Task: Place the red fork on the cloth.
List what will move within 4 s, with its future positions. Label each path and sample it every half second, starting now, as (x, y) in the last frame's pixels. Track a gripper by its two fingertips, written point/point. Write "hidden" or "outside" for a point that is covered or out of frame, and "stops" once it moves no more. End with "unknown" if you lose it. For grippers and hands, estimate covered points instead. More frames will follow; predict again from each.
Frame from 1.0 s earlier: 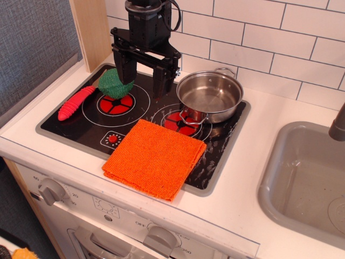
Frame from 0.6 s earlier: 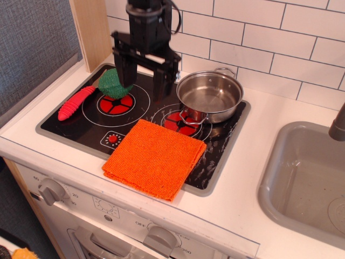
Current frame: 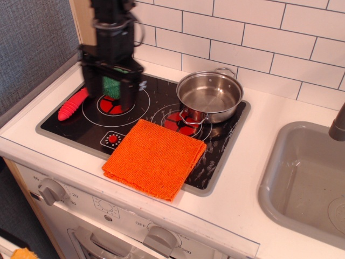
red-handled fork: (82, 98) (82, 98) (82, 98) (82, 98) (93, 96) (108, 93) (122, 102) (137, 128) (151, 154)
black robot gripper: (94, 97)/(126, 110) (58, 96)/(88, 109) (60, 102)/(89, 112) (68, 103)/(88, 110) (82, 101)/(100, 108) (97, 99)/(115, 105) (109, 106)/(130, 114) (117, 128)/(144, 139) (126, 149)/(159, 163)

